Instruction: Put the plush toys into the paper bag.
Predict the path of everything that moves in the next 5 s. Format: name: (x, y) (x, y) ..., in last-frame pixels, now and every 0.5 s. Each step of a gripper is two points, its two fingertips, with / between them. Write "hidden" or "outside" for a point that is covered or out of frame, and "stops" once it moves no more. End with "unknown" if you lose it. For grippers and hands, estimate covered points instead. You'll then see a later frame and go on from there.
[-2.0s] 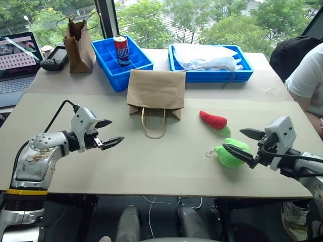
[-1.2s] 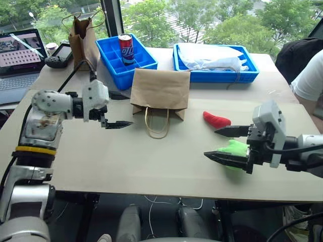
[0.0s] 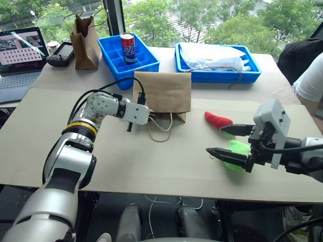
brown paper bag: (163, 97) (166, 113) (173, 113) (173, 115) (171, 113) (170, 111) (172, 111) (173, 111) (174, 112) stops
green plush pepper: (236, 154) (236, 154) (236, 154) (236, 154) (236, 154) (236, 154) (236, 154) (238, 151) (240, 149) (188, 132) (175, 125)
left gripper: (153, 117)/(155, 115) (167, 133)/(166, 130) (175, 123)/(174, 120) (179, 118)/(178, 116) (170, 93)/(169, 91) (171, 81)/(170, 80) (179, 88)/(179, 87) (182, 95)/(181, 93) (184, 102)/(183, 100) (190, 104)/(189, 103) (192, 102)/(191, 100)
right gripper: (206, 149)/(220, 129) (207, 171)/(220, 151) (179, 144)/(181, 142) (171, 140)/(173, 138) (167, 138)/(169, 136) (167, 139)/(169, 137) (173, 139)/(176, 136) (202, 142)/(206, 138) (231, 145)/(236, 140) (185, 129)/(191, 123) (171, 120)/(177, 116)

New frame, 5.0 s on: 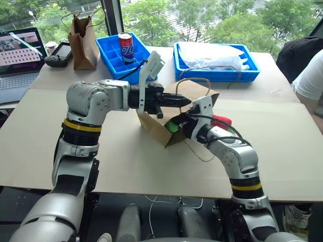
brown paper bag: (176, 112) (176, 111) (171, 112) (174, 110) (171, 110) (170, 105) (169, 105) (167, 105) (169, 105) (169, 105) (168, 102)
green plush pepper: (175, 125) (168, 121) hidden (167, 122) hidden hidden (165, 116) hidden hidden (164, 116) (164, 112)
red plush chili: (222, 123) (220, 122) (217, 122) (218, 122) (202, 127) (175, 118) (181, 112) (173, 117) (175, 117) (175, 116) (176, 110)
left gripper: (192, 102)/(191, 100) (186, 100)/(185, 99) (185, 102)/(184, 101) (184, 101)/(183, 100) (187, 103)/(186, 101) (187, 99)/(186, 98) (188, 100)/(187, 98) (188, 98)/(187, 96) (190, 97)/(189, 96) (188, 96)/(187, 94) (183, 87)/(182, 86)
right gripper: (171, 120)/(177, 116) (189, 122)/(204, 119) (216, 118)/(232, 112) (211, 126)/(218, 120) (195, 132)/(200, 127) (169, 116)/(174, 111) (178, 107)/(184, 101) (169, 115)/(176, 108) (186, 123)/(204, 119) (178, 153)/(190, 147) (188, 117)/(191, 116)

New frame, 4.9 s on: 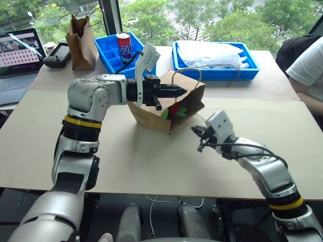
brown paper bag: (168, 102) (168, 102) (171, 104) (174, 107) (177, 107) (175, 107) (177, 107) (178, 111) (178, 114) (173, 112) (175, 112)
left gripper: (187, 91)/(186, 90) (167, 72)/(166, 71) (167, 75)/(161, 71) (167, 77)/(156, 71) (151, 69)/(139, 62) (143, 102)/(134, 90) (154, 127)/(146, 111) (167, 131)/(157, 114) (174, 127)/(160, 114) (155, 124)/(145, 110) (160, 127)/(149, 114)
right gripper: (191, 128)/(193, 126) (179, 77)/(182, 74) (183, 87)/(192, 76) (188, 97)/(202, 79) (212, 65)/(230, 45) (217, 115)/(229, 101) (196, 123)/(200, 119) (177, 119)/(179, 117) (166, 119)/(167, 117) (190, 120)/(192, 118) (173, 126)/(175, 124)

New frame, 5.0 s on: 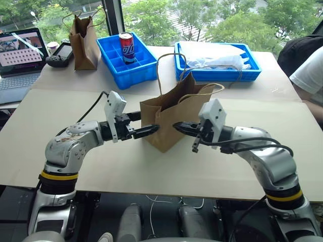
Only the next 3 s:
brown paper bag: (175, 112) (178, 118) (177, 122) (184, 129) (182, 129) (177, 127) (177, 126)
left gripper: (160, 127)/(149, 114) (165, 131)/(152, 118) (158, 126)/(156, 124) (161, 123)/(159, 121) (160, 123)/(158, 121) (141, 114)/(140, 100) (120, 99)/(117, 78)
right gripper: (173, 126)/(175, 124) (152, 120)/(154, 118) (157, 111)/(159, 109) (206, 126)/(208, 124) (229, 123)/(231, 120) (245, 114)/(246, 112) (250, 116)/(251, 115)

